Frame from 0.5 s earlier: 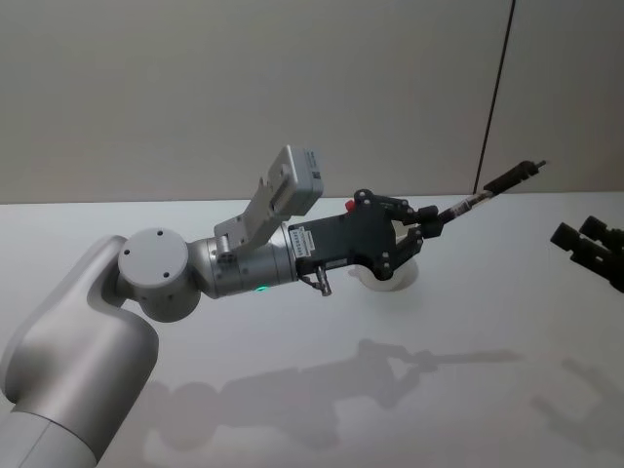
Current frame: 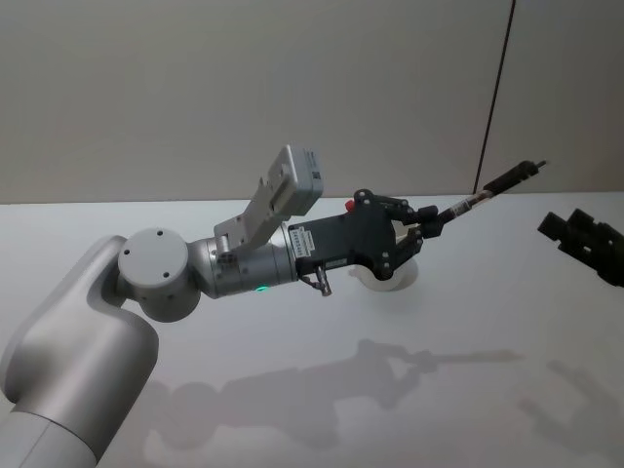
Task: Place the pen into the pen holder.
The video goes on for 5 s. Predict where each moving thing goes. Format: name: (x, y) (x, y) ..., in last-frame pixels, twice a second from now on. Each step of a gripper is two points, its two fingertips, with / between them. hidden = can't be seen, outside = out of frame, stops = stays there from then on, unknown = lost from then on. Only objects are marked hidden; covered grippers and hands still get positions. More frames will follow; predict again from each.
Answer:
black pen: (478, 198) (478, 198) (478, 198) (478, 198) (478, 198) (478, 198) (478, 198) (478, 198) (479, 195) (481, 192) (484, 186)
robot's left gripper: (433, 219)/(436, 229) (433, 219)/(436, 229) (433, 219)/(436, 229) (433, 219)/(436, 229) (433, 219)/(436, 229) (433, 219)/(436, 229) (433, 219)/(436, 229) (433, 219)/(436, 229) (433, 219)/(437, 228) (432, 212)/(442, 237) (428, 197)/(449, 252)
robot's right gripper: (544, 224)/(572, 217) (526, 214)/(557, 211) (509, 203)/(544, 206) (500, 190)/(536, 200) (499, 180)/(535, 194) (497, 176)/(532, 192) (495, 177)/(520, 190) (510, 173)/(519, 178) (516, 166)/(521, 170) (518, 162)/(523, 166) (517, 156)/(522, 159)

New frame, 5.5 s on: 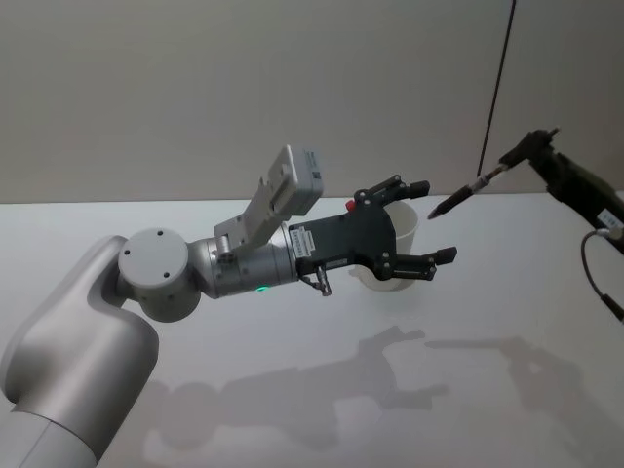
black pen: (493, 174) (491, 159) (488, 145) (473, 139) (451, 138) (432, 143) (416, 153) (404, 182) (398, 240) stops
robot's right gripper: (527, 142)/(533, 144) (531, 127)/(537, 127) (520, 114)/(526, 112) (492, 110)/(497, 108) (464, 112)/(469, 109) (442, 119)/(447, 116) (420, 132)/(425, 129) (412, 143)/(417, 140) (406, 153)/(418, 145) (397, 162)/(425, 142) (395, 165)/(429, 141)

